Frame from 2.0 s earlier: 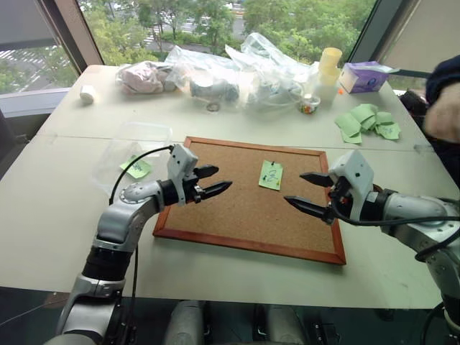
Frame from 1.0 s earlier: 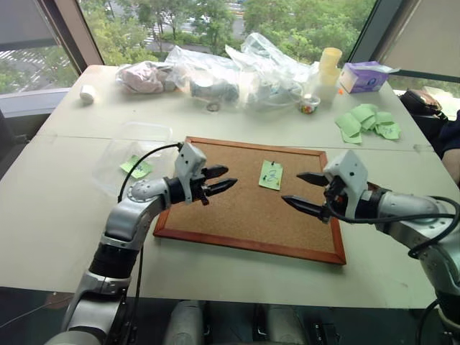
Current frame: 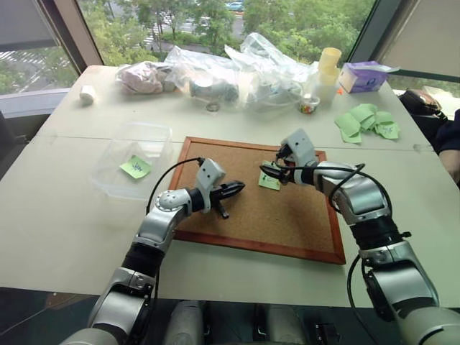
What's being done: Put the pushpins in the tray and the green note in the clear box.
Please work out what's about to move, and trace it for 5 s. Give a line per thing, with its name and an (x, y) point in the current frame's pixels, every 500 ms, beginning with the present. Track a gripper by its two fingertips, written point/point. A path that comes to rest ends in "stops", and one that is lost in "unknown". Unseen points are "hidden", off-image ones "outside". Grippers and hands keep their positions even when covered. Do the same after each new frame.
black pushpin: (272, 163) (272, 163) (302, 136) (366, 181) (347, 189) hidden hidden (349, 190) stops
yellow pushpin: (277, 183) (277, 183) (277, 183) (277, 183) (277, 183) (277, 183) (277, 183) (272, 184) (305, 187) (339, 190) (359, 190)
right gripper: (259, 167)/(277, 156) (266, 163)/(274, 158) (300, 134)/(303, 132) (364, 180)/(367, 178) (344, 188)/(365, 180) (321, 165)/(346, 156) (258, 187)/(277, 172) (268, 185)/(275, 180) (302, 187)/(308, 184) (335, 190)/(341, 188) (339, 190)/(361, 187)

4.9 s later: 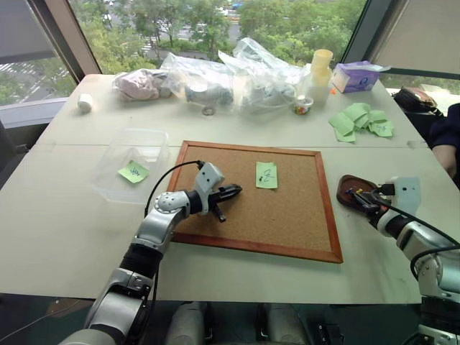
green paper note: (267, 175) (267, 175) (267, 175) (264, 175) (271, 164) (275, 173) (276, 176) (272, 173) (266, 170) (262, 167) (258, 167)
dark green pushpin: (260, 179) (260, 179) (260, 179) (258, 178) (262, 167) (266, 176) (266, 180) (292, 180) (337, 181) (372, 183) (367, 186)
left gripper: (242, 188)/(239, 186) (242, 188)/(239, 186) (241, 188)/(238, 186) (240, 188)/(237, 186) (239, 189)/(236, 187) (251, 167)/(236, 162) (269, 162)/(260, 159) (270, 164)/(267, 162) (264, 159)/(261, 156) (259, 153)/(256, 152) (257, 153)/(253, 151)
right gripper: (349, 192)/(372, 190) (298, 182)/(317, 174) (258, 180)/(275, 170) (252, 178)/(258, 174) (259, 166)/(263, 164) (263, 176)/(266, 173) (262, 180)/(266, 177) (289, 179)/(293, 177) (334, 181)/(338, 179) (369, 183)/(373, 181) (362, 186)/(369, 184)

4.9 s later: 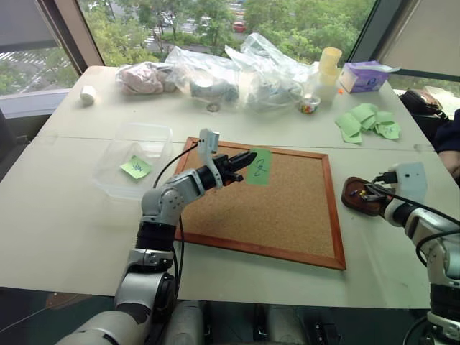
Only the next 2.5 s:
green paper note: (259, 167) (257, 166) (228, 131) (166, 125) (141, 154) (144, 165)
left gripper: (257, 153)/(254, 152) (256, 152)/(252, 151) (224, 119)/(220, 118) (159, 115)/(155, 113) (157, 128)/(140, 125) (189, 138)/(163, 130)
right gripper: (364, 185)/(368, 184) (354, 187)/(372, 182) (317, 175)/(342, 163) (282, 171)/(303, 154) (278, 177)/(297, 158) (285, 181)/(305, 164)

